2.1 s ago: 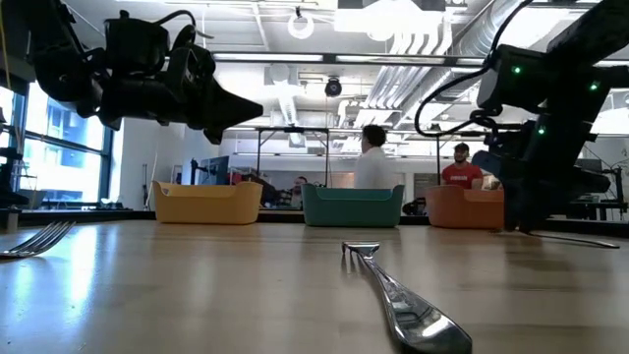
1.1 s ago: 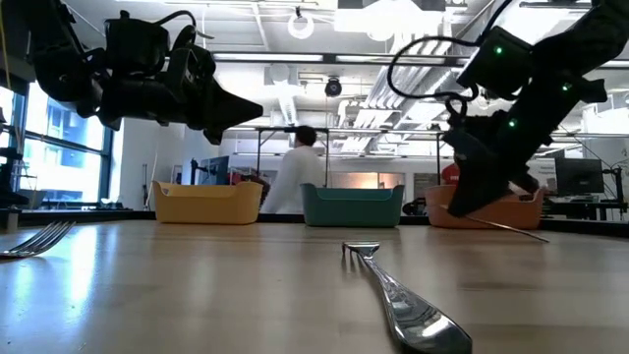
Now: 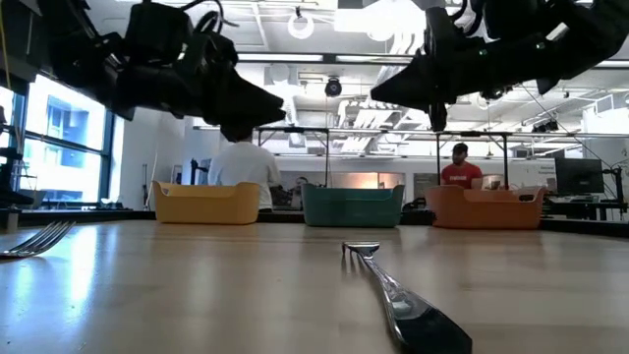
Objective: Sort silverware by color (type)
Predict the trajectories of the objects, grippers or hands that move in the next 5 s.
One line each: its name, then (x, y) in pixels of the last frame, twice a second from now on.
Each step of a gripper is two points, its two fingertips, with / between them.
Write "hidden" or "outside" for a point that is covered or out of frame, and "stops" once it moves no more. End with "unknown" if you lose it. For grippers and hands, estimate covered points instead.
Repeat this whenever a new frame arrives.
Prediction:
slender silver fork: (369, 221) (359, 231) (359, 231) (362, 232) (324, 203) (301, 159) (288, 104) (276, 63) (267, 79) (204, 155) hidden
robot's left gripper: (283, 115)/(280, 105) (293, 120)/(292, 117) (267, 126)/(267, 126) (243, 133)/(243, 133) (225, 135)/(224, 133) (235, 126)/(231, 115) (295, 75)/(286, 55) (294, 67)/(293, 63) (284, 100)/(284, 100) (210, 156)/(210, 156) (205, 193)/(205, 194)
robot's right gripper: (370, 95)/(370, 95) (381, 156)/(383, 158) (356, 224)/(357, 222) (349, 239)/(349, 238) (291, 220)/(291, 220) (279, 109)/(279, 109) (269, 49)/(269, 49) (270, 45)/(270, 45) (288, 44)/(295, 50) (332, 62)/(333, 62) (342, 83)/(342, 83)

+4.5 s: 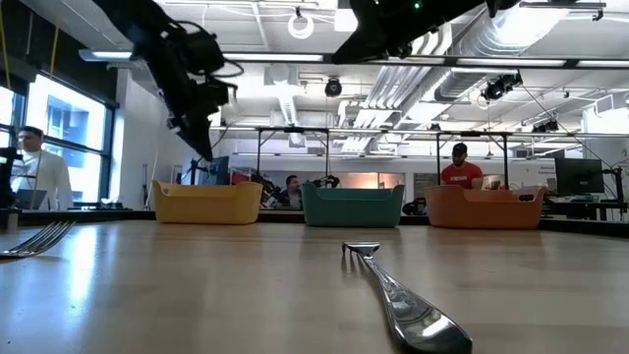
thin metal utensil: hidden hidden hidden hidden hidden hidden hidden hidden (617, 256) (512, 184) (487, 182)
robot's left gripper: (210, 156)/(210, 156) (205, 193)/(205, 194) (213, 181)/(214, 181) (236, 139)/(237, 139) (242, 113)/(242, 113) stops
robot's right gripper: (332, 62)/(333, 62) (342, 83)/(342, 83) (358, 102)/(358, 102) (427, 132)/(427, 132) outside outside outside outside outside (484, 171)/(484, 171) (482, 183)/(482, 183)

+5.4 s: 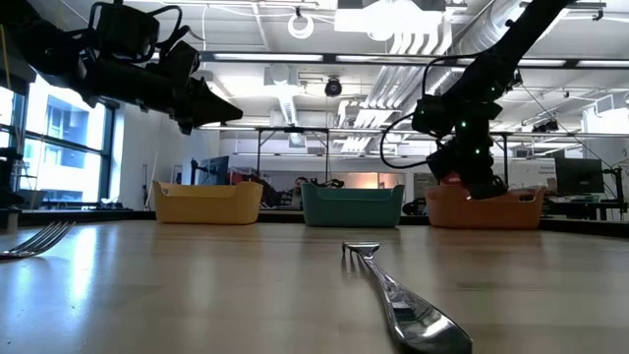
silver fork with reddish handle end: (26, 245) (26, 245) (26, 245) (26, 245) (27, 245) (28, 246) (29, 247) (47, 234) (107, 188) (198, 129) (272, 80)
robot's left gripper: (242, 114)/(242, 114) (240, 118)/(240, 118) (225, 149)/(225, 149) (154, 162)/(154, 161) (9, 186)/(8, 175) outside outside (0, 246)/(0, 246) (138, 181)/(138, 181) (266, 101)/(266, 101) (278, 68)/(278, 68)
robot's right gripper: (474, 197)/(473, 196) (457, 167)/(458, 163) (395, 112)/(395, 112) (388, 96)/(388, 96) (383, 87)/(383, 87) (383, 78)/(383, 78) (384, 78)/(384, 78) (385, 99)/(385, 99) (381, 92)/(381, 92) (353, 107)/(352, 115) (290, 74)/(289, 89)

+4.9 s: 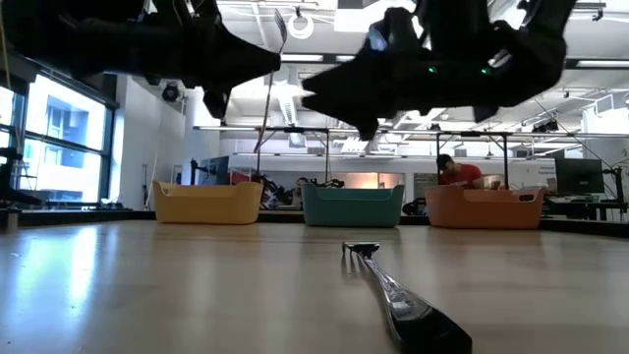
silver fork with reddish handle end: (271, 81) (276, 76) (278, 72) (291, 93) (313, 128) (335, 163) (357, 187) (364, 193) hidden hidden hidden
robot's left gripper: (277, 66)/(277, 66) (281, 59)/(281, 59) (282, 54)/(281, 50) (284, 81)/(284, 73) (284, 88)/(284, 87) (261, 109)/(261, 109) (219, 101)/(219, 101) (210, 102)/(210, 102) stops
robot's right gripper: (304, 89)/(304, 103) (268, 65)/(268, 77) (270, 82)/(270, 83) (291, 107)/(291, 107) (329, 128)/(329, 128) (344, 170)/(344, 170) (356, 200)/(356, 200) (355, 186)/(355, 186) (358, 192)/(359, 192) (358, 177)/(360, 177) (379, 179)/(381, 182)

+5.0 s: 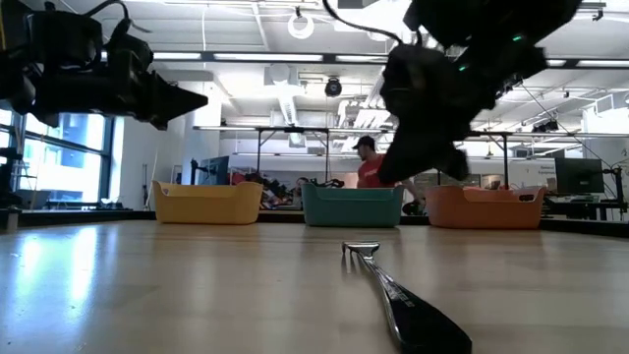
shiny wide-handled fork: (400, 298) (400, 298) (396, 298) (380, 296) (371, 291) (390, 284) (384, 275) (379, 265) (376, 262) (378, 260) (388, 249)
robot's left gripper: (208, 101)/(208, 101) (196, 85)/(196, 85) (187, 92)/(187, 92) (186, 94)/(186, 94) (186, 94)/(186, 94) (186, 96)/(186, 96) stops
robot's right gripper: (379, 179)/(381, 182) (414, 180)/(428, 213) (360, 239)/(384, 269) (326, 241)/(338, 258) (293, 225)/(309, 247) (311, 227)/(312, 228) (325, 224)/(325, 224) (332, 237)/(332, 237) (323, 172)/(331, 181) (313, 228)/(334, 240) (324, 241)/(325, 242)

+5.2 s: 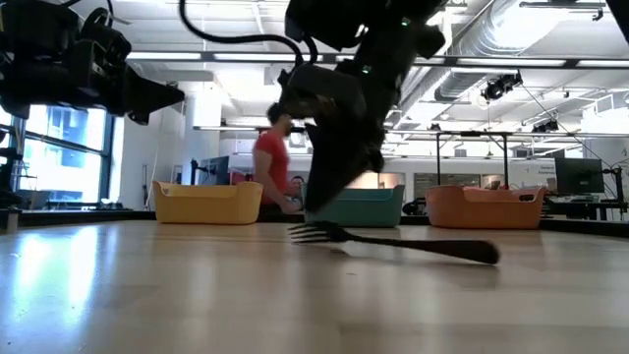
shiny wide-handled fork: (394, 243) (380, 250) (380, 250) (380, 250) (330, 226) (280, 203) (251, 180) (239, 165) (239, 177) hidden hidden
robot's left gripper: (184, 96)/(184, 96) (178, 87)/(178, 87) (180, 87)/(180, 87) (180, 88)/(180, 88) (180, 92)/(180, 92) (180, 92)/(180, 92) (181, 94)/(181, 94) (181, 99)/(181, 99) (181, 99)/(181, 99) (180, 102)/(180, 102) (174, 105)/(174, 105)
robot's right gripper: (312, 213)/(312, 213) (304, 160)/(304, 160) (334, 193)/(344, 201) (323, 224)/(335, 229) (306, 257)/(312, 258) (258, 220)/(258, 220) (233, 133)/(233, 133) (237, 147)/(237, 147) (234, 156)/(237, 157) (227, 139)/(228, 140) (215, 120)/(215, 120)

